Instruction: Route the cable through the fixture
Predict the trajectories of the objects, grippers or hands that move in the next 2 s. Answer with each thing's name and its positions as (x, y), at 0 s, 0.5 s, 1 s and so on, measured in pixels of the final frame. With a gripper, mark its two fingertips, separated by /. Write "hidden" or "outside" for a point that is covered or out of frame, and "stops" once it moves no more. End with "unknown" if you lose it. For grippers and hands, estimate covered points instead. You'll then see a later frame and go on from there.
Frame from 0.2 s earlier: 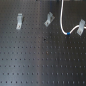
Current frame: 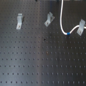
white cable with blue tape: (64, 28) (63, 27) (62, 27) (60, 25) (59, 24)
robot gripper: outside outside (51, 4)/(52, 3) (48, 5)/(49, 4) (46, 5)/(47, 4)

